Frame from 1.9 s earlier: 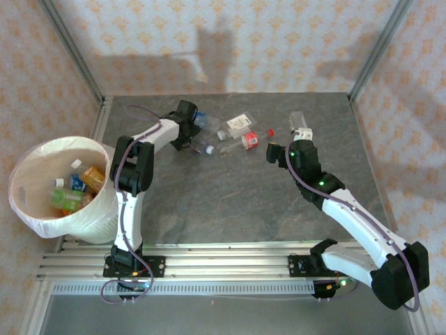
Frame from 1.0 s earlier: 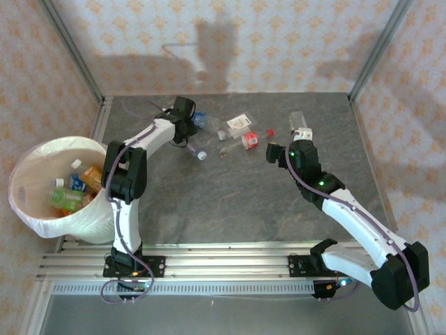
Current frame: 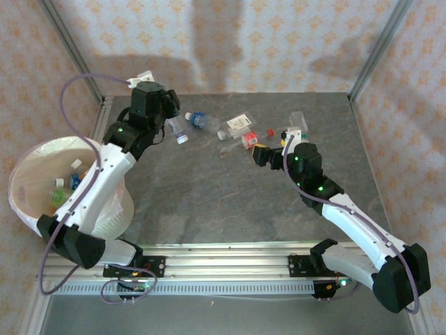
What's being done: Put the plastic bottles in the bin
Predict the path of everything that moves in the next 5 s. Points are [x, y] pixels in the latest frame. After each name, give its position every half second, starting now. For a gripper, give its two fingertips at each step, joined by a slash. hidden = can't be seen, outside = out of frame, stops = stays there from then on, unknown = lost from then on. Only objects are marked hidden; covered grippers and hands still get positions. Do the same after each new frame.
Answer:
slim clear bottle with white cap: [169, 116] [116, 100] hidden hidden hidden hidden hidden [66, 203] stops
robot's left gripper: [159, 99]/[170, 95] [98, 86]/[112, 80] [37, 112]/[50, 102] [20, 149]/[34, 139] [19, 171]/[50, 146] [44, 153]/[73, 130] [89, 131]/[115, 112] [125, 119]/[148, 103] stops
robot's right gripper: [257, 145]/[281, 141] [254, 147]/[277, 143] [252, 147]/[275, 142] [249, 146]/[271, 142] [249, 145]/[271, 141] [258, 140]/[282, 141] [280, 133]/[303, 139] [292, 135]/[315, 139] [291, 138]/[309, 138] [292, 143]/[307, 143] [295, 144]/[303, 144]

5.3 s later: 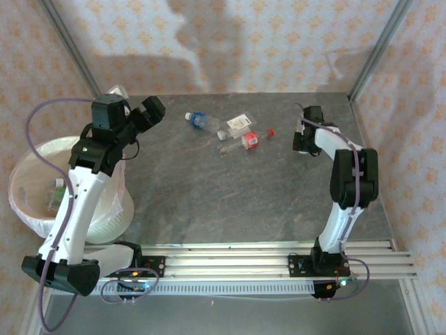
clear bottle with green label: [303, 132] [297, 134] [282, 133] [270, 132] [264, 132] [257, 132] [238, 131] [201, 119] [153, 110] hidden hidden
robot's left gripper: [136, 119]/[158, 104] [186, 113]/[208, 102] [233, 115]/[255, 110] [242, 124]/[263, 118] [252, 122]/[272, 118] [253, 121]/[266, 120] [233, 121]/[246, 119] [193, 101]/[208, 99] [119, 95]/[139, 90] [41, 124]/[61, 114] [46, 161]/[60, 147]
robot's right gripper: [298, 146]/[307, 147] [289, 151]/[298, 153] [269, 152]/[277, 151] [261, 151]/[268, 150] [252, 151]/[259, 149] [251, 152]/[258, 150] [247, 151]/[265, 145] [261, 139]/[284, 137] [273, 132]/[298, 135] stops

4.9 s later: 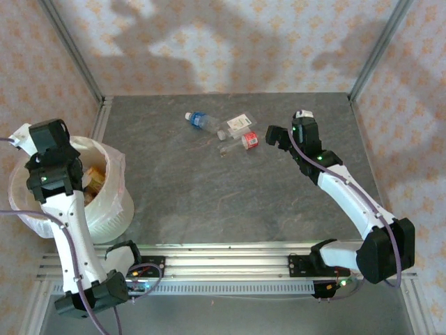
clear bottle with green label: hidden [84, 161] [84, 161] [85, 164] [86, 168] [88, 172] hidden hidden hidden hidden hidden
cola bottle with red label: [245, 142] [245, 142] [245, 142] [245, 142] [245, 142] [245, 142] [245, 142] [245, 142] [243, 144] [244, 149] [251, 150]
robot's left gripper: [38, 163]/[53, 149] [54, 164]/[74, 139] [66, 148]/[86, 123] [87, 151]/[103, 128] [96, 158]/[110, 135] [86, 139]/[102, 117] [135, 120]/[155, 106] [147, 118]/[170, 105] stops
robot's right gripper: [273, 130]/[298, 135] [273, 129]/[298, 135] [272, 130]/[296, 135] [268, 125]/[292, 131] [266, 120]/[290, 126] [266, 121]/[290, 126] [269, 119]/[291, 130] [248, 134]/[266, 125] [242, 150]/[250, 133] [234, 163]/[235, 145] [242, 161]/[244, 152]

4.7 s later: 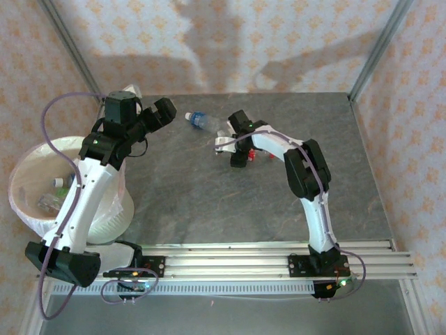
cola bottle with red label: [245, 151] [255, 149] [245, 138] [240, 140] [240, 140] [233, 138] [207, 128] [170, 113] hidden hidden [21, 171]
robot's left gripper: [147, 119]/[169, 106] [155, 120]/[177, 107] [199, 120]/[218, 114] [226, 119]/[245, 117] [231, 116]/[245, 114] [229, 114]/[242, 112] [198, 106]/[212, 103] [141, 82]/[161, 79] [56, 78]/[81, 70] outside/[21, 111] outside/[14, 150]
robot's right gripper: [235, 163]/[236, 146] [241, 151]/[246, 142] [235, 138]/[242, 132] [229, 139]/[234, 133] [228, 139]/[234, 133] [224, 145]/[238, 131] [239, 136]/[260, 122] [256, 124]/[283, 118] [256, 125]/[282, 120] [252, 122]/[279, 118] [251, 123]/[276, 120]

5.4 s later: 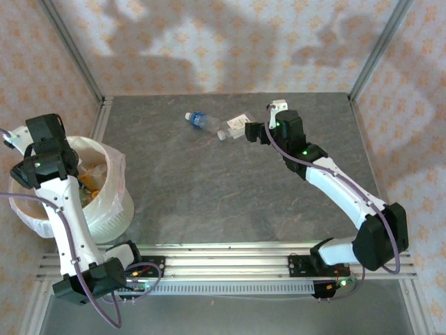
square clear bottle with white label: [238, 126] [238, 126] [238, 126] [238, 126] [238, 127] [238, 128] [242, 137] [256, 162] [255, 156] [253, 151] [252, 147]
robot's left gripper: [22, 174]/[41, 161] [36, 170]/[64, 149] [67, 148]/[91, 125] [138, 113]/[162, 98] [160, 112]/[184, 99] [157, 118]/[182, 106] [156, 120]/[180, 108] stops
robot's right gripper: [251, 124]/[276, 120] [251, 125]/[277, 121] [253, 123]/[279, 123] [266, 120]/[290, 128] [252, 118]/[274, 127] [242, 121]/[261, 129] [244, 132]/[262, 138] [267, 162]/[288, 166] [267, 156]/[285, 169] [259, 136]/[273, 151] [250, 132]/[268, 144]

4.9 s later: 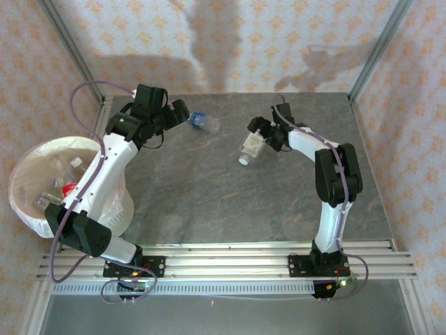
square clear bottle with white label: [252, 147] [251, 147] [250, 147] [249, 149] [249, 149] [252, 150] [250, 138] [236, 135] [231, 133] [225, 128] [191, 116]
robot's left gripper: [157, 123]/[182, 111] [157, 123]/[182, 111] [158, 125]/[182, 112] [158, 126]/[182, 114] [158, 127]/[182, 115] [164, 127]/[187, 116] [185, 124]/[205, 113] [206, 119]/[225, 111] [217, 125]/[232, 117] [218, 119]/[228, 114] [156, 103]/[169, 96]
robot's right gripper: [251, 128]/[268, 141] [247, 136]/[268, 144] [244, 137]/[265, 145] [242, 140]/[264, 148] [238, 149]/[259, 156] [242, 154]/[258, 157] [241, 144]/[258, 147] [226, 142]/[242, 140] [221, 144]/[236, 140] [218, 141]/[233, 137] [233, 126]/[256, 120]

